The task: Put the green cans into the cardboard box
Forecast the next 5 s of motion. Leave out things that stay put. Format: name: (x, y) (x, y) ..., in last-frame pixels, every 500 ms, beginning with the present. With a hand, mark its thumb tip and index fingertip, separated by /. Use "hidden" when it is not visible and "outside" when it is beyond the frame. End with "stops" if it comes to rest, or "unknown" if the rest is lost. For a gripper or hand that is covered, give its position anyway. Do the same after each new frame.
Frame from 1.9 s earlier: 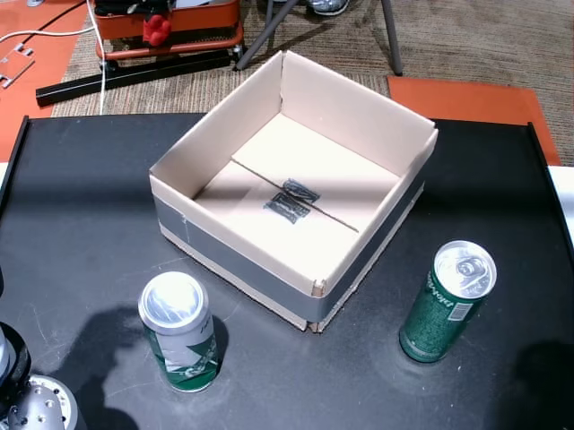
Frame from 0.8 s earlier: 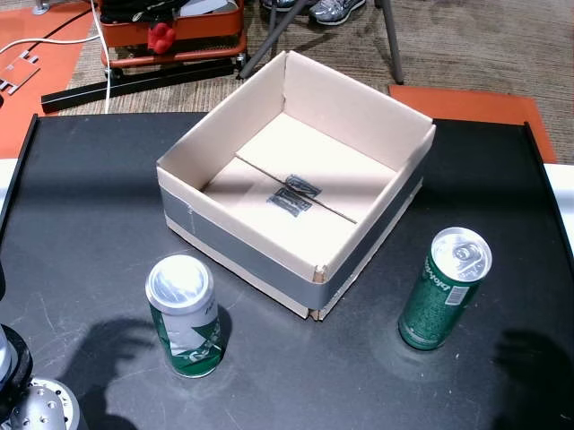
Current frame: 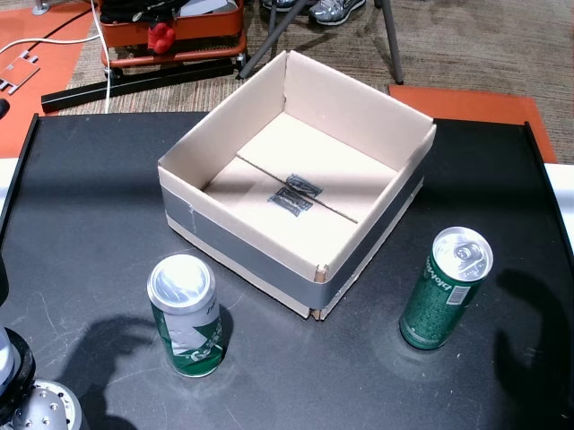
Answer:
slim green can: (446, 288) (446, 287) (446, 287) (447, 287) (447, 287) (448, 287) (448, 287) (448, 287) (446, 279) (441, 275) (439, 273)
right robot hand: outside (516, 202)/(540, 132) (493, 210)/(516, 132) (470, 216)/(502, 140) (455, 226)/(493, 156) (444, 233)/(480, 168) (437, 234)/(474, 169) (434, 236)/(470, 172) (442, 224)/(475, 170) (448, 214)/(479, 169) (437, 223)/(468, 173)

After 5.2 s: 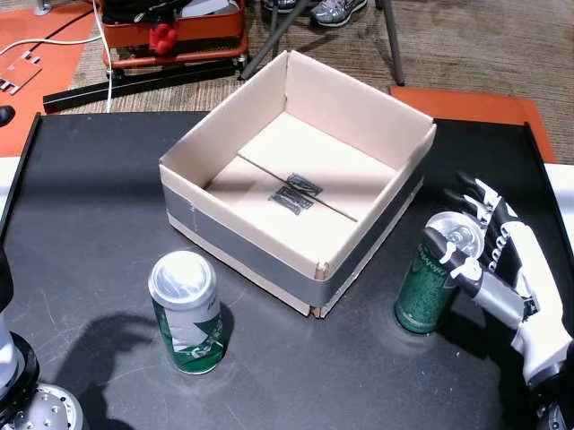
left robot hand: (12, 113)/(0, 131) (13, 111)/(0, 129) (15, 105)/(0, 124) (14, 105)/(0, 123) (14, 104)/(0, 123) (15, 103)/(0, 122) (14, 103)/(0, 121) stops
right robot hand: (428, 232)/(459, 176) (411, 251)/(448, 172) (413, 256)/(446, 187) (417, 265)/(451, 208) (415, 268)/(450, 217) (413, 271)/(449, 227) (403, 268)/(434, 226) (394, 266)/(418, 226) (387, 267)/(406, 232) (390, 266)/(407, 240) (391, 262)/(411, 247)

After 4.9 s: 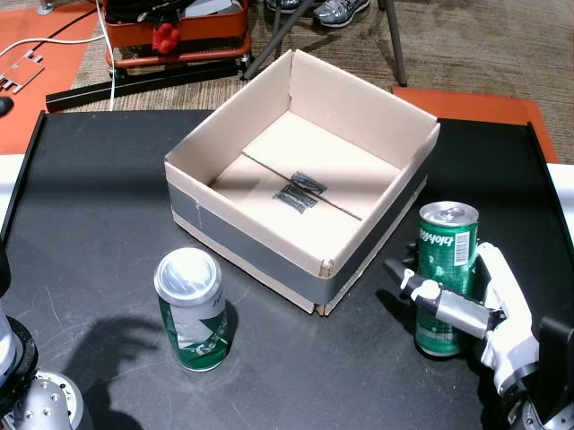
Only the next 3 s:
slim green can: (446, 279) (452, 278) (466, 273) (467, 273) (474, 249) (485, 211) (493, 180)
left robot hand: (10, 103)/(0, 122) (9, 101)/(0, 120) (10, 100)/(0, 118) (13, 100)/(0, 119) (20, 94)/(2, 113) (29, 84)/(7, 104) (36, 76)/(10, 96)
right robot hand: (389, 263)/(409, 247) (398, 255)/(417, 246) (416, 240)/(435, 238) (418, 239)/(437, 238) (423, 218)/(442, 212) (430, 184)/(449, 169) (435, 156)/(455, 134)

